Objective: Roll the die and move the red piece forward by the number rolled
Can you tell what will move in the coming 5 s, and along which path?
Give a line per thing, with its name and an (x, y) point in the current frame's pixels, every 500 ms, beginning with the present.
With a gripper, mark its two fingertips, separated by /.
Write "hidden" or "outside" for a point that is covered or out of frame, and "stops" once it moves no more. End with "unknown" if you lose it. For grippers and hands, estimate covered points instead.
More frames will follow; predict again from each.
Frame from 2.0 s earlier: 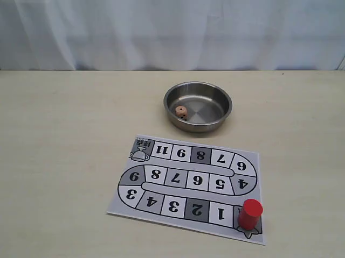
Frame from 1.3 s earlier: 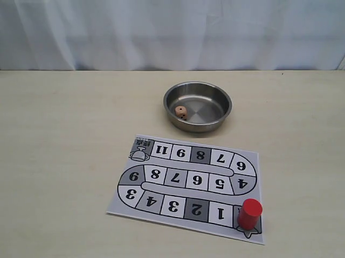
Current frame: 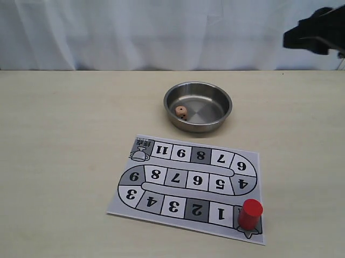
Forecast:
wooden die: (181, 113) (181, 113) (181, 113) (181, 113) (181, 113) (181, 113) (182, 113) (183, 113) (197, 95) (259, 108) (332, 133)
robot's right gripper: (279, 41)/(300, 41) (210, 73)/(228, 70) (190, 85)/(206, 81) (177, 98)/(193, 93) (172, 103)/(191, 98) (175, 108)/(193, 102) (171, 109)/(190, 105) (176, 113)/(189, 110) (190, 94)/(203, 92) (251, 105)/(267, 104) (324, 129)/(341, 128)

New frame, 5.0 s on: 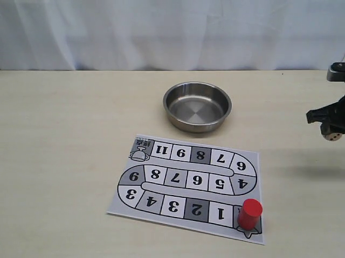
wooden die: (332, 133) (294, 151) (249, 155) stops
robot's right gripper: (324, 129)/(341, 128) (283, 136)/(307, 141) (276, 124)/(306, 133) (292, 123)/(309, 126) (304, 133)/(305, 133) (297, 142)/(299, 141) (271, 168)/(272, 167) (262, 167)/(264, 167) (260, 169)/(262, 169) (263, 163)/(265, 162) (288, 170)/(291, 168)

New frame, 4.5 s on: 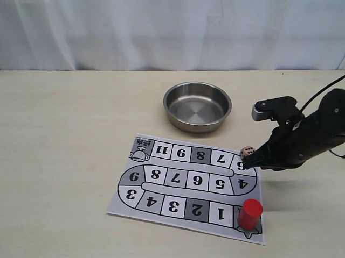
red cylinder game piece: (250, 214) (250, 214) (250, 214) hidden hidden hidden hidden hidden hidden (224, 202) (222, 205)
robot's right gripper: (263, 163)/(265, 162) (288, 170)/(291, 168) (244, 196)/(273, 176) (238, 206)/(263, 183) (236, 220)/(261, 199) (238, 221)/(259, 203) (240, 221)/(257, 206) (239, 221)/(257, 205) (233, 204)/(249, 192) (216, 204)/(231, 191) (213, 212)/(227, 198)

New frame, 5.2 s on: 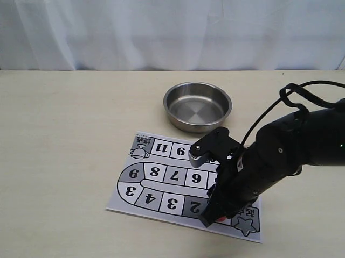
robot's right gripper: (212, 211)/(226, 197) (193, 197)/(207, 183) (186, 207)/(200, 193) (181, 192)/(196, 178) (174, 183)/(190, 171) (175, 193)/(190, 180) (164, 203)/(178, 189) (154, 184)/(170, 170) (139, 195)/(154, 182) (127, 171)/(143, 158) (118, 188)/(134, 174)

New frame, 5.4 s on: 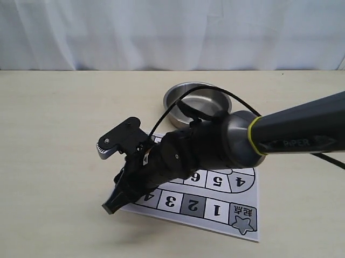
robot's right gripper: (118, 191)/(134, 177) (100, 157)/(116, 144) (117, 163)/(132, 151) (118, 167)/(133, 156) (119, 180)/(139, 163) (114, 171)/(138, 153) (134, 143)/(143, 138) (249, 141)/(250, 141) (300, 154)/(302, 154) (317, 130)/(320, 130) outside

